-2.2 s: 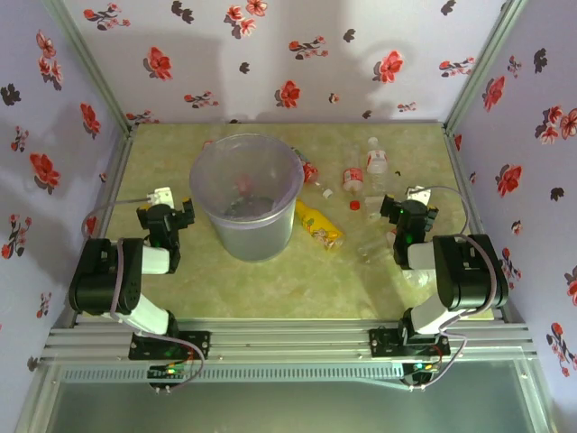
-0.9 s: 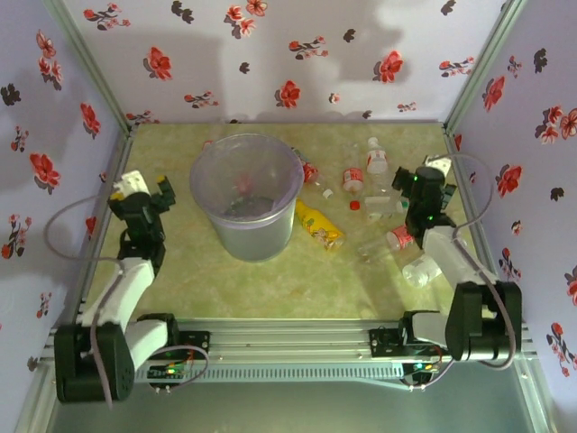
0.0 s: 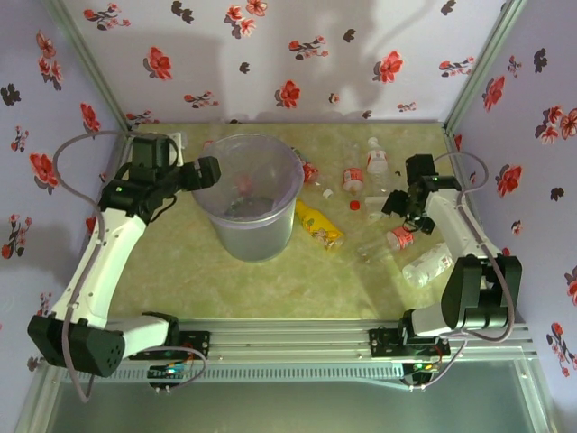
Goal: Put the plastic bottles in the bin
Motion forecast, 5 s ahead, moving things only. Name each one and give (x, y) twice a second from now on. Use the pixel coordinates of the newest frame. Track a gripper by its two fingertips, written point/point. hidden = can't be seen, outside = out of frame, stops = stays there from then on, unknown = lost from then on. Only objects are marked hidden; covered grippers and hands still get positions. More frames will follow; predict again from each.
clear bottle with red cap and red label: (390, 243) (393, 247) (396, 248) (388, 219) (362, 169) (312, 129) (291, 138) (271, 147) (255, 159) (256, 171) (256, 185)
robot's left gripper: (183, 172)/(214, 166) (199, 174)/(219, 172) (201, 173)/(213, 172) (186, 167)/(221, 165) (221, 144)/(253, 151) (283, 156)/(307, 167) (288, 153)/(301, 157) (262, 147)/(274, 150) (249, 174)/(261, 178) (248, 190)/(259, 193) (245, 192)/(264, 198)
robot's right gripper: (392, 212)/(418, 226) (390, 235)/(413, 247) (389, 239)/(407, 249) (392, 220)/(407, 230) (359, 154)/(371, 162) (299, 116)/(306, 123) (285, 115)/(292, 122) (318, 115)/(336, 130) (410, 193)/(441, 213) (438, 219)/(467, 243) (437, 238)/(460, 265)

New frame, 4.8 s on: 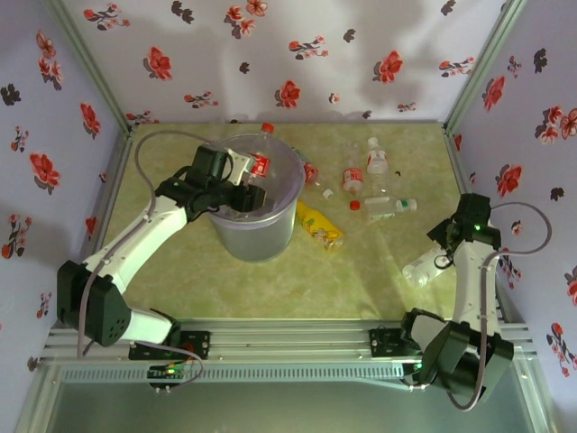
clear bottle with red cap and red label: (257, 173) (255, 204) (250, 198) (240, 207) (248, 210) stops
clear bottle with white label: (432, 263) (432, 263) (432, 263) (429, 261) (431, 247) (400, 204) (363, 172) (343, 163) (336, 153) (324, 139) (302, 127)
robot's left gripper: (246, 191)/(262, 196) (244, 193)/(265, 199) (239, 187)/(265, 196) (230, 166)/(261, 177) (230, 159)/(261, 169) (261, 152)/(289, 164) (314, 170)/(335, 183) (328, 174)/(348, 184) (332, 175)/(346, 181) (328, 166)/(341, 171) (293, 140)/(307, 144)
robot's right gripper: (441, 238)/(466, 265) (433, 239)/(454, 265) (428, 245)/(447, 269) (428, 248)/(441, 266) (432, 234)/(444, 252) (397, 186)/(411, 198) (352, 157)/(360, 166) (335, 149)/(343, 156) (331, 145)/(339, 152) (361, 139)/(377, 153) (402, 161)/(423, 184)

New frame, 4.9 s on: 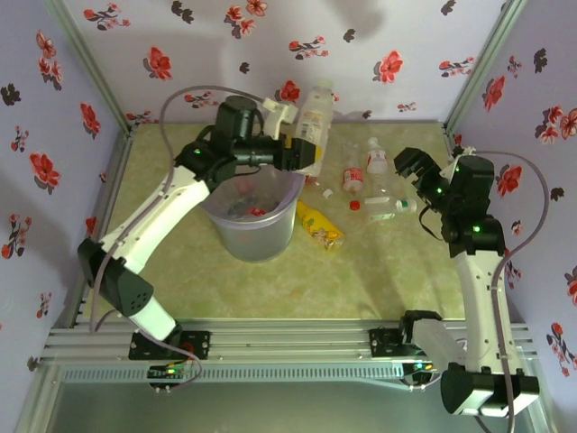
clear bottle with white label: (314, 128) (255, 124) (251, 166) (256, 180) (261, 193) (264, 196) stops
robot's left gripper: (306, 147)/(319, 151) (250, 146)/(266, 149) (246, 185)/(261, 186) (248, 199)/(262, 201) (243, 196)/(269, 201) (249, 185)/(270, 190) (263, 191)/(277, 193) (258, 189)/(280, 194) (239, 173)/(268, 178) (236, 178)/(265, 181) (235, 176)/(264, 179)
robot's right gripper: (401, 155)/(421, 178) (399, 177)/(421, 200) (397, 182)/(420, 205) (395, 186)/(417, 208) (395, 185)/(417, 207) (395, 185)/(418, 207) (397, 188)/(420, 210) (395, 197)/(414, 219) (385, 198)/(403, 222) (375, 194)/(394, 216) (376, 198)/(394, 217)

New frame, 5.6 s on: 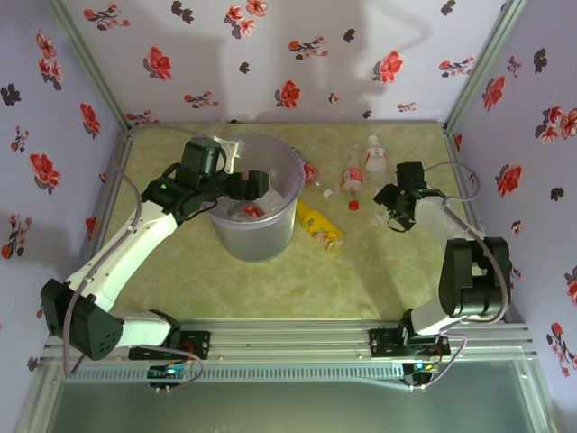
clear bottle with green neck band: (390, 207) (390, 204) (389, 204) (392, 191) (372, 176) (343, 164) (341, 157) (341, 151) (343, 149) (297, 159) (251, 170)
robot's left gripper: (236, 176)/(265, 179) (237, 176)/(266, 179) (243, 176)/(270, 179) (246, 165)/(274, 168) (264, 158)/(290, 166) (304, 169)/(328, 181) (323, 163)/(346, 175) (330, 166)/(344, 173) (331, 161)/(345, 168) (270, 147)/(286, 152) (242, 186)/(258, 189)
robot's right gripper: (383, 200)/(402, 217) (376, 193)/(399, 211) (379, 198)/(394, 209) (385, 189)/(400, 199) (360, 165)/(370, 176) (339, 152)/(348, 162) (339, 145)/(347, 154) (339, 144)/(348, 154) (373, 145)/(389, 165) (381, 167)/(401, 188) (379, 173)/(400, 193)

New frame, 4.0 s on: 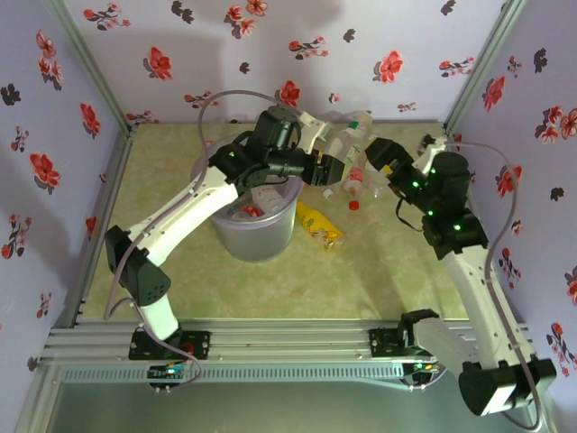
clear bottle with green neck band: (343, 149) (297, 159) (251, 170) (254, 178) (256, 186) (252, 193) (242, 200) (234, 207) (226, 209) stops
clear bottle with red cap and red label: (352, 174) (352, 174) (352, 174) (352, 174) (352, 174) (352, 174) (352, 174) (352, 174) (352, 174) (347, 174) (339, 175)
robot's left gripper: (331, 163)/(345, 169) (278, 146)/(293, 151) (242, 184)/(258, 188) (242, 194)/(259, 197) (245, 201)/(261, 204) (245, 205)/(262, 208) (245, 205)/(263, 209) (239, 195)/(269, 202) (230, 184)/(261, 188) (231, 185)/(262, 186) (227, 178)/(259, 178)
robot's right gripper: (368, 144)/(383, 163) (382, 165)/(401, 186) (379, 173)/(400, 193) (379, 179)/(401, 199) (380, 187)/(403, 207) (380, 188)/(403, 208) (378, 192)/(402, 211) (374, 182)/(403, 196) (369, 166)/(395, 176) (366, 172)/(390, 182) (369, 177)/(387, 184)

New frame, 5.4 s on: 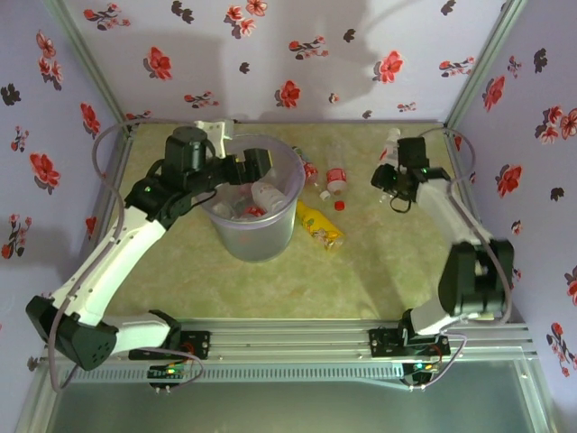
white-capped bottle with red and white label: (388, 164) (367, 170) (351, 165) (347, 161) (343, 158) (326, 140) (278, 126) (252, 161) (253, 183) (254, 193) (252, 196)
robot's left gripper: (239, 158)/(268, 156) (295, 151)/(321, 151) (323, 153)/(349, 154) (333, 155)/(353, 155) (337, 153)/(352, 153) (336, 131)/(350, 131) (262, 110)/(276, 110) (239, 150)/(254, 148) (243, 178)/(258, 178) (236, 178)/(264, 177) (232, 173)/(264, 172)
robot's right gripper: (379, 180)/(394, 187) (359, 196)/(370, 198) (346, 195)/(355, 194) (339, 196)/(347, 194) (335, 195)/(352, 191) (364, 184)/(390, 187) (384, 185)/(410, 199) (384, 190)/(410, 204) (375, 196)/(400, 209) (364, 192)/(388, 203) (349, 187)/(373, 195)

